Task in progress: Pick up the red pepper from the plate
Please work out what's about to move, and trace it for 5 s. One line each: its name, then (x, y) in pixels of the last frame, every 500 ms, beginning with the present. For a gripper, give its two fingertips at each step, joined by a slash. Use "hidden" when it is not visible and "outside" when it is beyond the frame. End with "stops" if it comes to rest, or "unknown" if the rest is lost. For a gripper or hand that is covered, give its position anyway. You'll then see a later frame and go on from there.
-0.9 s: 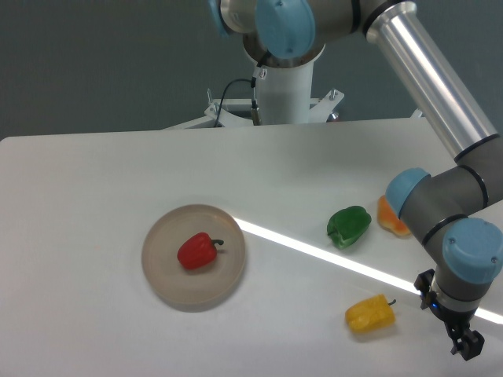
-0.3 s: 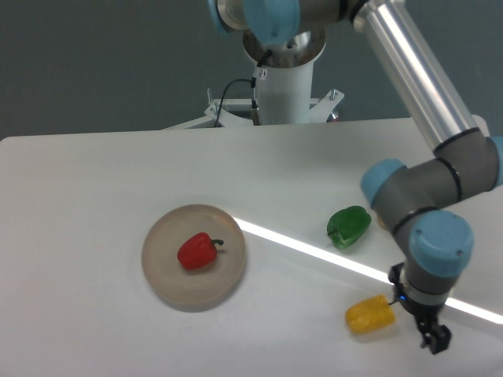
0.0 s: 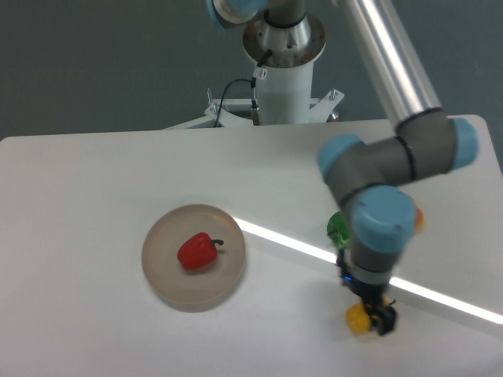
red pepper: (198, 251) (198, 251) (198, 251) (198, 251) (198, 251) (198, 251) (198, 251) (198, 251) (197, 252) (211, 252) (236, 252)
robot gripper: (387, 328)/(368, 298) (283, 276)/(266, 247) (227, 254)/(210, 226) (213, 251)/(196, 224) (211, 256)/(193, 228) (211, 260)/(193, 233) (210, 266)/(193, 238) (209, 266)/(193, 240) (208, 268)/(194, 242) (222, 268)/(208, 243) (248, 269)/(233, 244)

